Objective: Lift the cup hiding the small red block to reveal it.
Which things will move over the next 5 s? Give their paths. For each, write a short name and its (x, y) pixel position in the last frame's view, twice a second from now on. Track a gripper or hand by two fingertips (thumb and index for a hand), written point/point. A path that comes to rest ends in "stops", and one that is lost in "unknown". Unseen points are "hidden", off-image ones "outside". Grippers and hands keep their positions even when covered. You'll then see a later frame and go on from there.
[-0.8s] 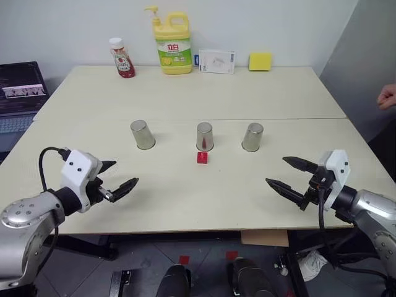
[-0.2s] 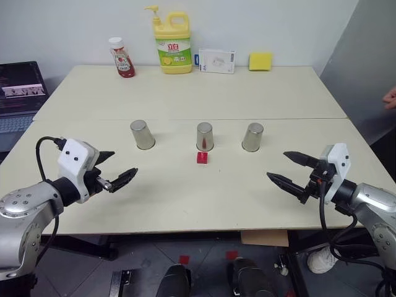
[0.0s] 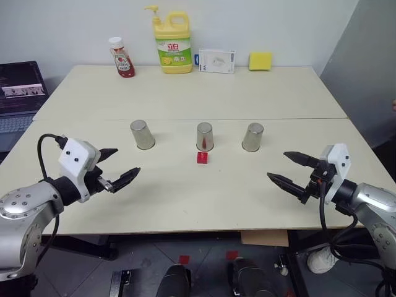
steel cup: (205, 137) (205, 137) (205, 137) (204, 137) (203, 138) (206, 131) (237, 136) (244, 139) (243, 139) (242, 138) (254, 134)
steel cup: (252, 137) (252, 137) (252, 137) (252, 137) (252, 137) (243, 142) (201, 140) (193, 138) stops
left gripper: (118, 150)/(140, 168) (125, 152)/(145, 172) (126, 163)/(144, 183) (125, 166)/(143, 186) (125, 163)/(144, 183) (126, 161)/(145, 182) (135, 159)/(153, 180) (152, 158)/(168, 181) (158, 160)/(173, 184) stops
right gripper: (283, 153)/(267, 173) (279, 153)/(263, 174) (279, 153)/(263, 174) (279, 151)/(263, 172) (279, 151)/(263, 172) (280, 151)/(263, 171) (277, 151)/(259, 170) (277, 148)/(258, 163) (266, 141)/(247, 151) (252, 132)/(232, 139) (261, 128)/(243, 132)
hand on the left: (394, 110)/(392, 104) outside (342, 102)/(339, 104) (287, 104)/(281, 106) (245, 125)/(231, 125) (215, 135)/(196, 134) (251, 136)/(238, 133) outside outside outside outside
hand on the right: outside outside outside outside outside (251, 133)/(233, 149) (212, 132)/(192, 154) (331, 115)/(323, 120) outside outside outside

